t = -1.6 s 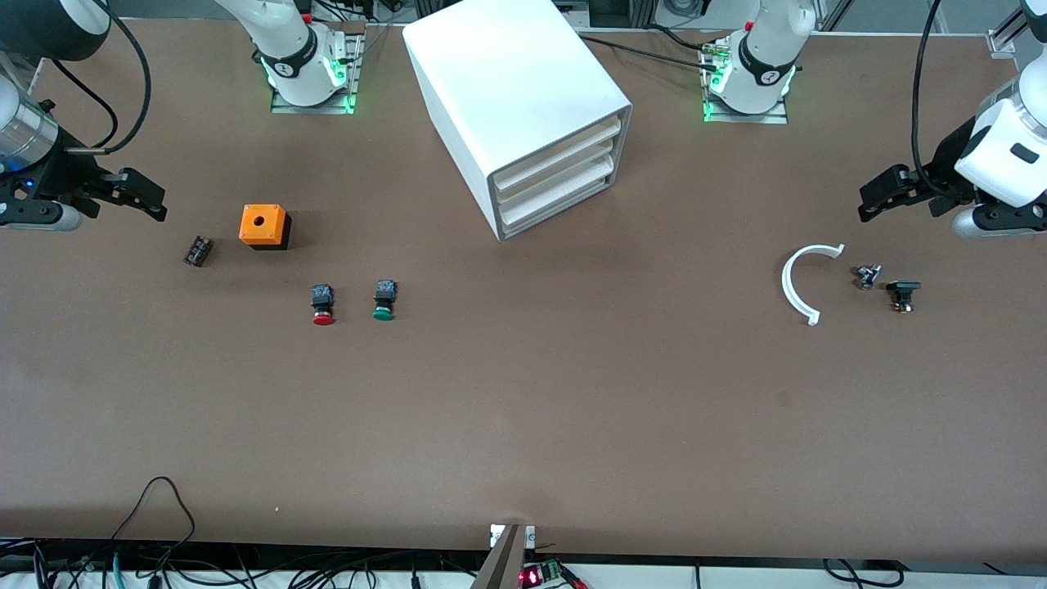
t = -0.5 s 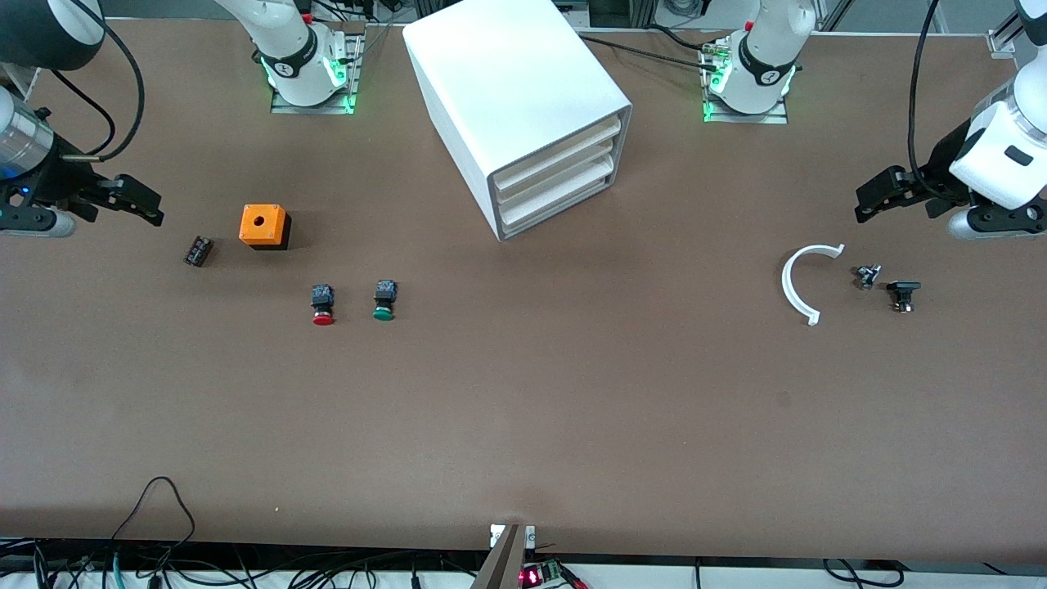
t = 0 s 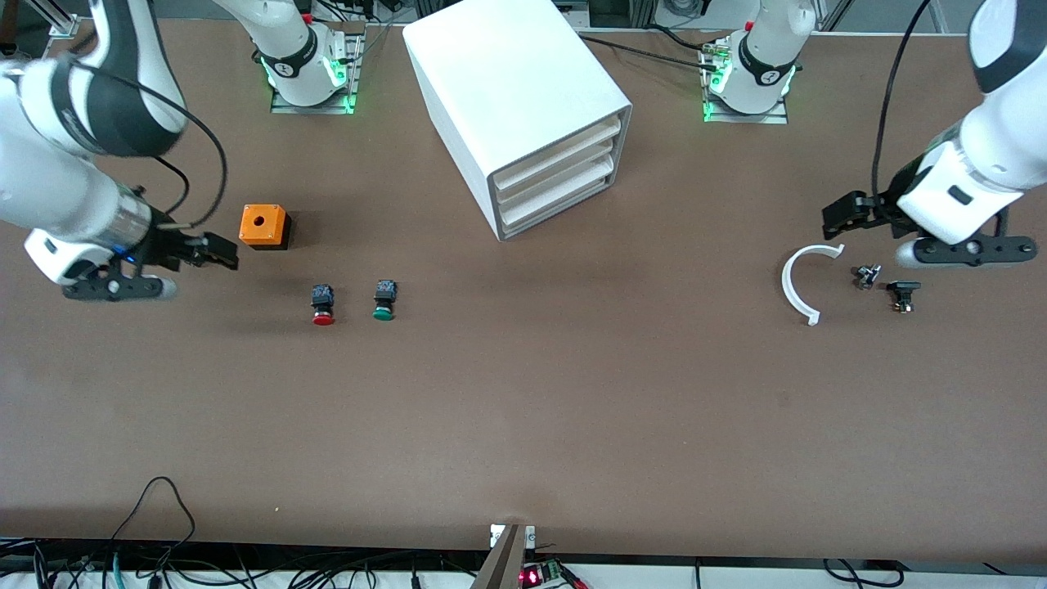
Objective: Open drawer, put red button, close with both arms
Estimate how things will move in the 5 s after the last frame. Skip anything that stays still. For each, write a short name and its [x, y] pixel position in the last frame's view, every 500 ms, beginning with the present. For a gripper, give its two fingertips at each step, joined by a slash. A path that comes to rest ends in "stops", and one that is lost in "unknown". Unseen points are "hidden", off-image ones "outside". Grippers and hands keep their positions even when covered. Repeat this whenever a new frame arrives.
red push button: [322, 304] [322, 304] [322, 304] [322, 304] [322, 304] [322, 304] [323, 307] [324, 313] [313, 337] [381, 325] [493, 284]
white cabinet drawer: [533, 128] [533, 128] [533, 128] [533, 128] [533, 128] [533, 128] [544, 146] [573, 192] [580, 207] stops
robot's left gripper: [828, 233]/[891, 232] [763, 246]/[817, 250] [658, 238]/[692, 238] [583, 190]/[606, 194] [574, 172]/[598, 176] [569, 156]/[593, 161] [574, 154]/[584, 158] [619, 218]/[623, 219] [629, 247]/[642, 250] [676, 283]/[699, 289] [706, 304]/[730, 307]
robot's right gripper: [178, 265]/[232, 264] [243, 302]/[291, 299] [276, 315]/[321, 311] [296, 310]/[338, 305] [301, 304]/[342, 299] [304, 298]/[343, 293] [316, 296]/[335, 293] [319, 303]/[338, 300] [298, 329]/[320, 322] [364, 327]/[383, 311] [474, 298]/[483, 276]

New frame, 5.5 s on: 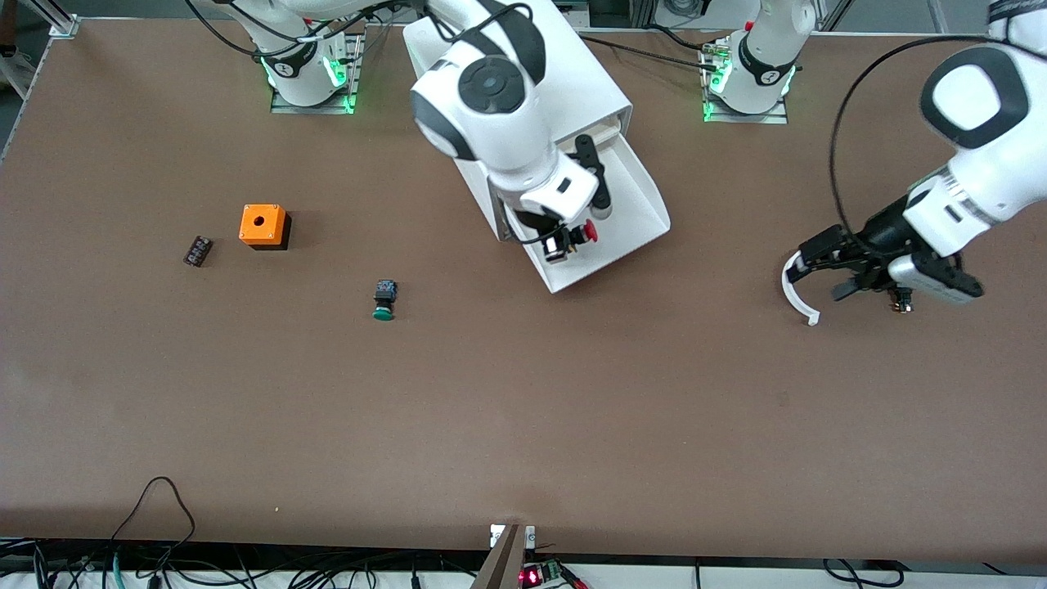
red push button: [578, 234] [576, 221] [584, 211] [582, 214] [580, 217] [579, 218] [579, 218] [579, 218] hidden hidden hidden
white cabinet drawer: [581, 208] [581, 208] [581, 208] [581, 208] [581, 208] [581, 208] [581, 208] [581, 208] [565, 182] [540, 140] [533, 128]
robot's left gripper: [792, 278]/[835, 294] [855, 240]/[917, 254] [878, 224]/[944, 226] [875, 228]/[942, 225] [864, 243]/[931, 241] [767, 294]/[822, 293] [665, 305]/[709, 295] [622, 289]/[662, 275] [592, 263]/[631, 248] [559, 212]/[601, 205] [556, 199]/[596, 190]
robot's right gripper: [561, 257]/[556, 237] [561, 246]/[551, 229] [574, 232]/[564, 216] [577, 236]/[565, 206] [563, 249]/[561, 203] [424, 298]/[463, 253] [302, 315]/[364, 304] [165, 312]/[228, 321] [123, 288]/[185, 304] [114, 264]/[173, 275] [97, 248]/[157, 257]

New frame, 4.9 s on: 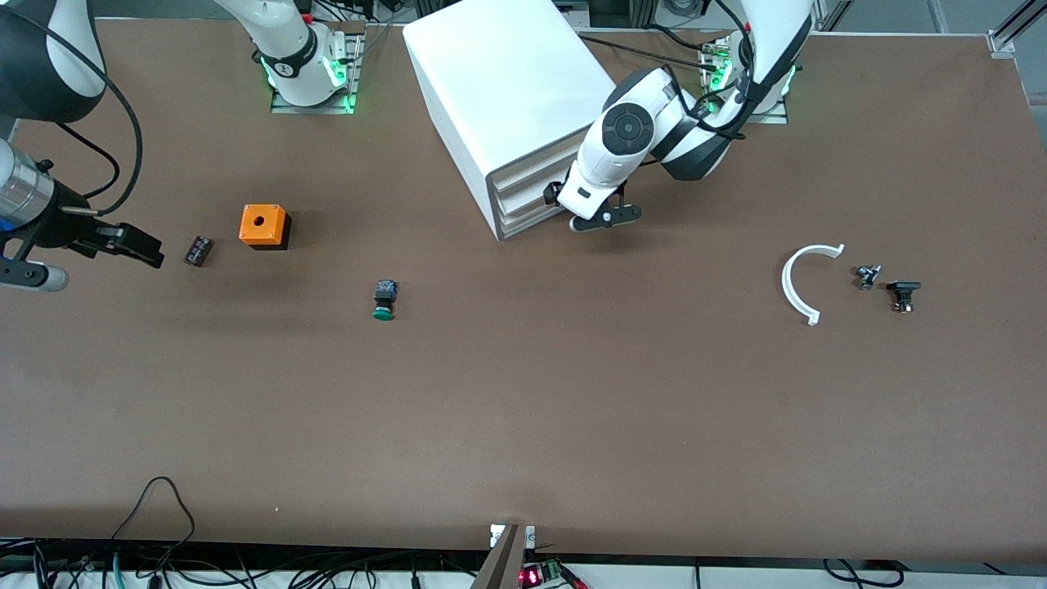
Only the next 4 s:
robot's left gripper: [556, 201]/[597, 192] [555, 196]/[594, 184] [580, 235]/[617, 217] [690, 301]/[721, 275] [823, 248]/[871, 236] [857, 209]/[917, 198] [841, 203]/[903, 195] [833, 204]/[899, 201] [840, 205]/[906, 206]
robot's right gripper: [98, 253]/[158, 262] [70, 229]/[133, 234] [75, 222]/[137, 227] stops

